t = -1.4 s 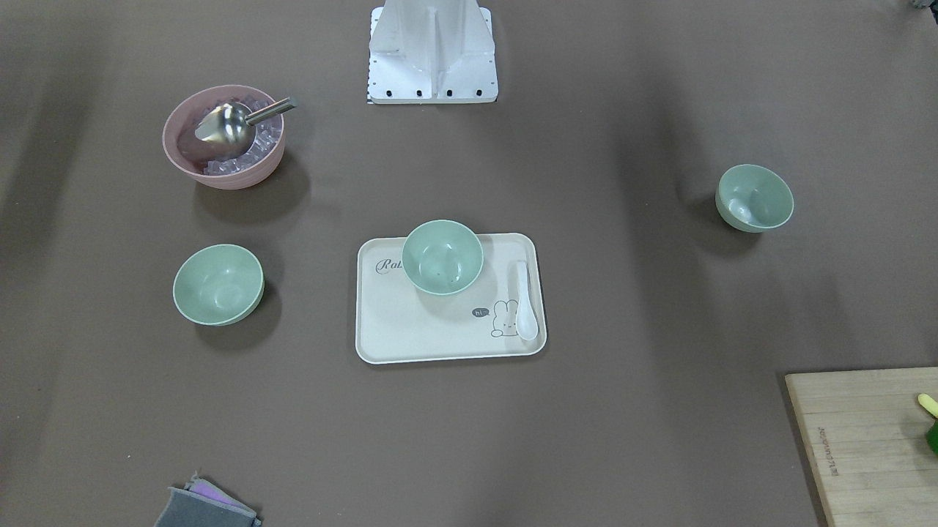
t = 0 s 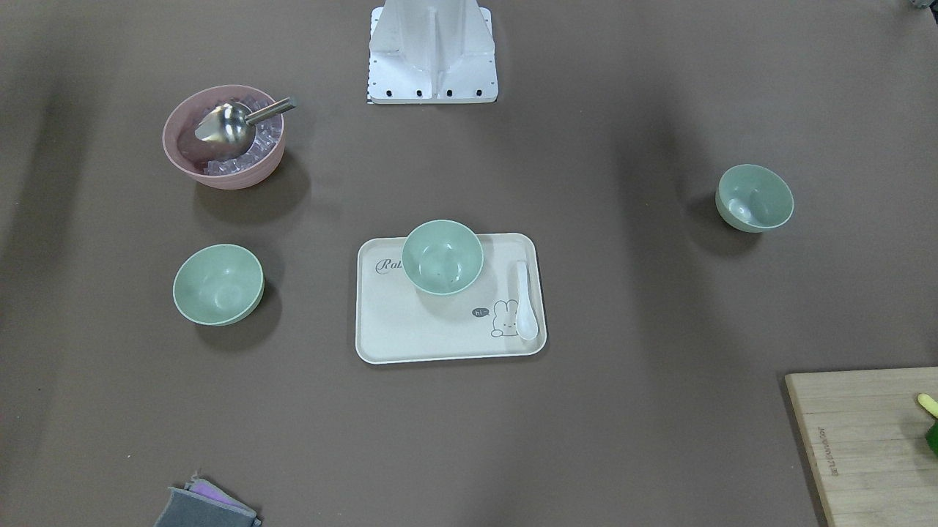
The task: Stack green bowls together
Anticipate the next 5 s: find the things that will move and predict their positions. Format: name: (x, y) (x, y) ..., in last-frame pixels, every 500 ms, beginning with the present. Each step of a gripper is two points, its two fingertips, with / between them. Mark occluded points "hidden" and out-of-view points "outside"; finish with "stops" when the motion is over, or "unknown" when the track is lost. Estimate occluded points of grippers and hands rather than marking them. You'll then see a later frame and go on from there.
green bowl: (755, 199) (755, 199) (755, 199) (755, 199) (755, 199) (755, 199) (754, 199) (753, 199) (753, 198) (746, 200) (714, 210)
robot's left gripper: outside outside/(926, 159) (904, 200)/(862, 171) (837, 228)/(791, 210) (815, 216)/(777, 202) (807, 210)/(785, 202) (797, 210)/(786, 206) (792, 210)/(783, 206) (791, 210)/(783, 207) (788, 210)/(786, 209) (768, 214)/(766, 214)

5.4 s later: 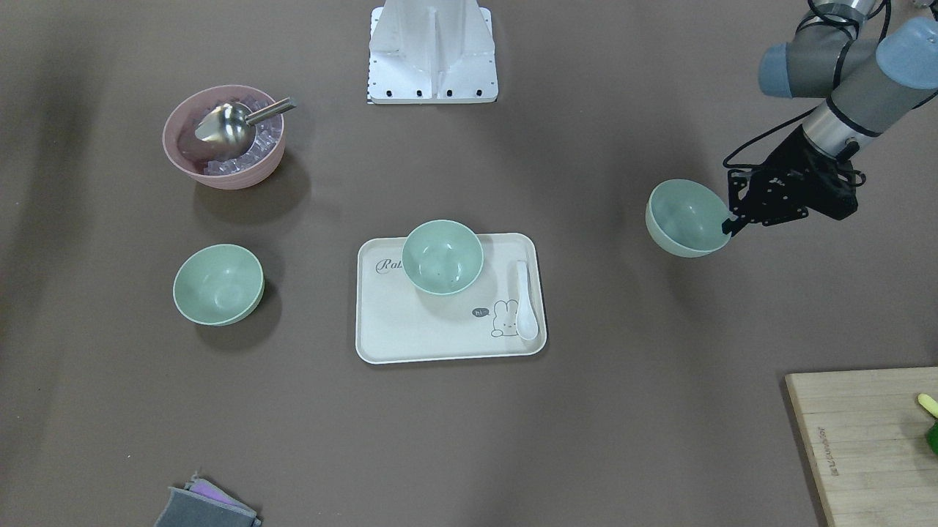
green bowl: (689, 218) (588, 223) (505, 229) (464, 237) (445, 242) (441, 244) (440, 243) (439, 246) stops
robot's left gripper: (727, 234)/(725, 233) (625, 242)/(623, 242) (542, 230)/(540, 231) (498, 234)/(496, 234) (485, 241)/(484, 242) (482, 242)/(480, 242) (480, 241)/(478, 242) (480, 243)/(478, 243) (480, 249)/(478, 249) stops

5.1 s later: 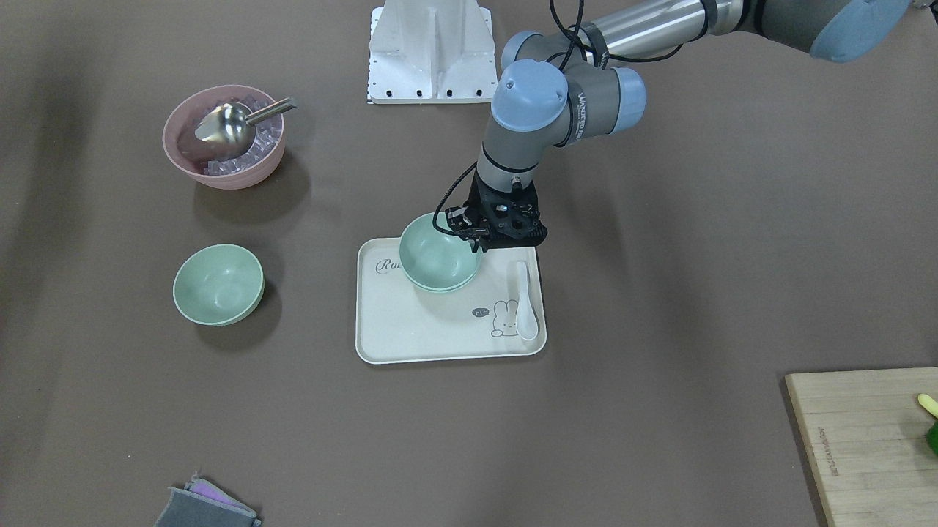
robot's left gripper: (481, 251)/(477, 251) (503, 235)/(465, 236) (670, 206)/(610, 203) (865, 194)/(807, 188) outside outside stops
robot's right gripper: outside outside outside (20, 199)/outside (127, 244)/(65, 251) (192, 269)/(142, 271) (199, 272)/(158, 273) (201, 276)/(171, 277) (198, 278)/(184, 279) stops

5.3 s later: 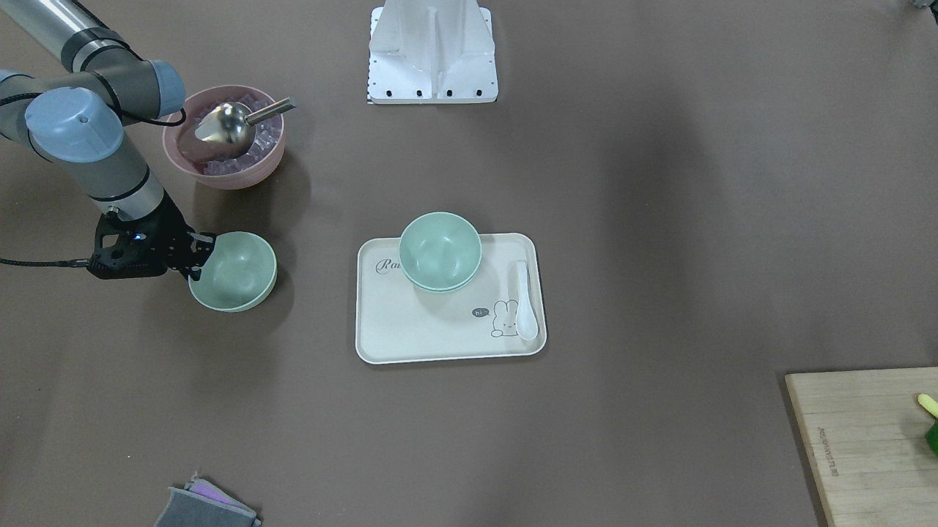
green bowl: (232, 272) (281, 261) (331, 250) (380, 241) (427, 245) (436, 247) stops
robot's right gripper: (197, 279)/(193, 279) (222, 285)/(219, 286) (267, 274)/(264, 274) (339, 248)/(336, 248) (384, 251)/(381, 251) (404, 253)/(401, 253) (405, 259)/(402, 259) (402, 260)/(399, 261) (400, 261)/(398, 261) (415, 258)/(388, 260) (404, 256)/(349, 259)

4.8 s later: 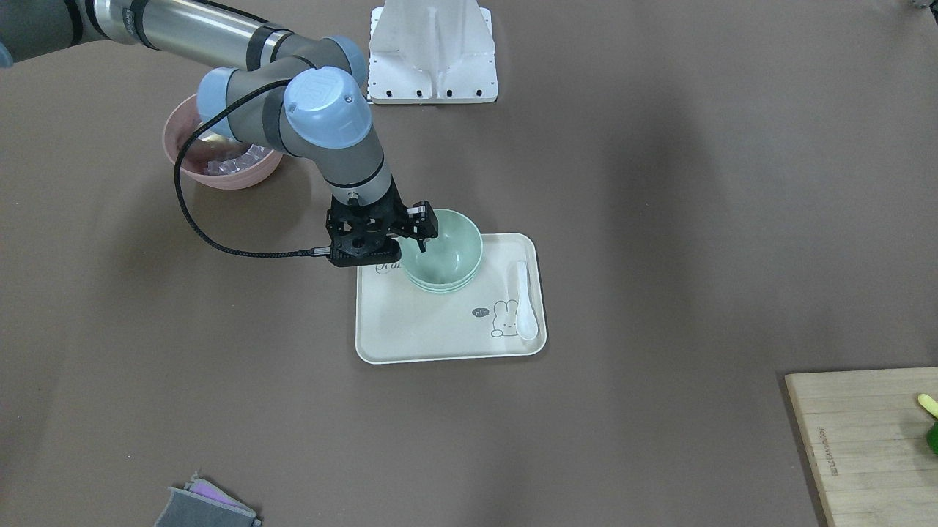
robot's right gripper: (420, 255)/(369, 258) (346, 274)/(290, 274) (207, 299)/(144, 300) (58, 285)/outside outside outside outside outside outside outside outside

